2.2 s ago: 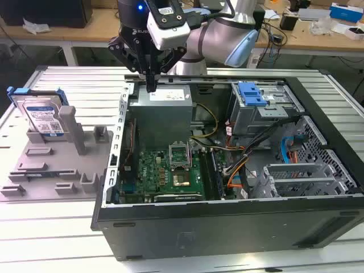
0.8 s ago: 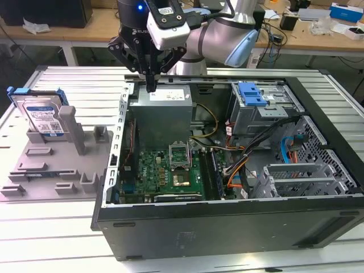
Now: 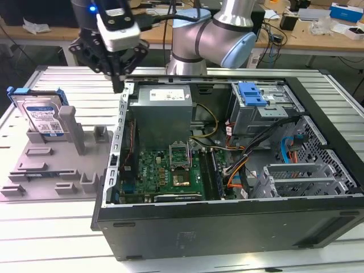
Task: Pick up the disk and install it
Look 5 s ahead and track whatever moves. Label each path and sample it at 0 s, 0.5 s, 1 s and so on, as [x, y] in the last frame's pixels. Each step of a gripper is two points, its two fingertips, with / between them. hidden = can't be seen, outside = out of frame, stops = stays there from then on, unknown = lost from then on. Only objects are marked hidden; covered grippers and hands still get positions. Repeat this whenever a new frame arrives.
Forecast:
gripper: [124, 91]/[124, 91] [106, 91]/[106, 91] [91, 90]/[90, 90] [78, 89]/[78, 89] [68, 88]/[68, 88] [60, 86]/[60, 86] [52, 85]/[52, 85] [43, 82]/[42, 82] [41, 82]/[40, 82] stops

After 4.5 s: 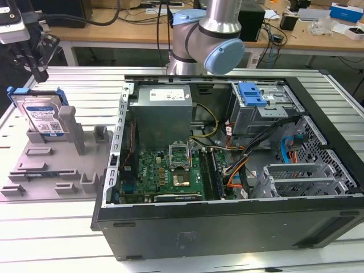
gripper: [40, 82]/[40, 82] [40, 82]/[40, 82] [39, 82]/[39, 82] [39, 82]/[38, 82] [38, 82]/[38, 82] [38, 82]/[37, 82] [37, 82]/[37, 82] [37, 82]/[36, 82] [41, 81]/[32, 84] [46, 78]/[24, 86] [47, 79]/[23, 88]

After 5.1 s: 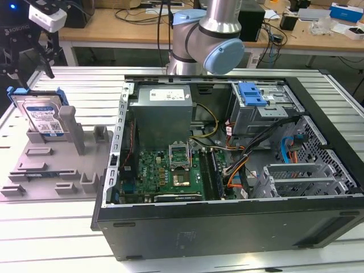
gripper: [47, 79]/[23, 88] [47, 79]/[25, 90] [46, 79]/[26, 90] [47, 79]/[28, 91] [47, 79]/[29, 91] [45, 78]/[31, 92] [44, 78]/[33, 92] [44, 78]/[34, 92] [44, 78]/[35, 92] [43, 78]/[34, 92] [40, 78]/[30, 91]

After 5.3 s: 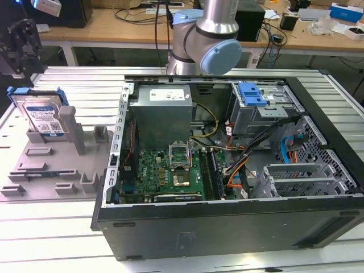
gripper: [37, 75]/[27, 88] [32, 76]/[21, 89] [28, 78]/[18, 91] [27, 80]/[16, 93] [27, 82]/[16, 95] [27, 84]/[16, 97] [27, 87]/[17, 100] [28, 90]/[18, 103] [28, 91]/[18, 104] [29, 93]/[19, 106] [30, 95]/[20, 108]

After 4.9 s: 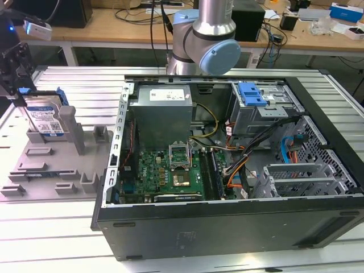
gripper: [29, 94]/[20, 107] [30, 96]/[20, 109] [30, 98]/[21, 109] [29, 100]/[23, 109] stops

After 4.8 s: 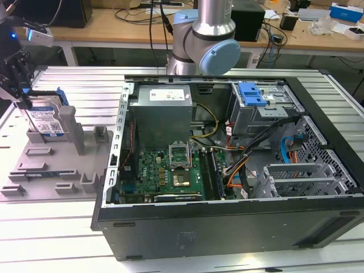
hard disk in blue caddy: [42, 115] [42, 115] [40, 112] [38, 107] [35, 101] [32, 96] [30, 91] [27, 85] [22, 73] [16, 60] [11, 48]
gripper: [29, 103]/[24, 110] [29, 103]/[24, 110] [27, 98]/[22, 106] [24, 94]/[19, 101] [21, 87]/[15, 94] [18, 79]/[12, 86] [15, 74]/[9, 81] [12, 69]/[6, 76] [5, 54]/outside outside outside

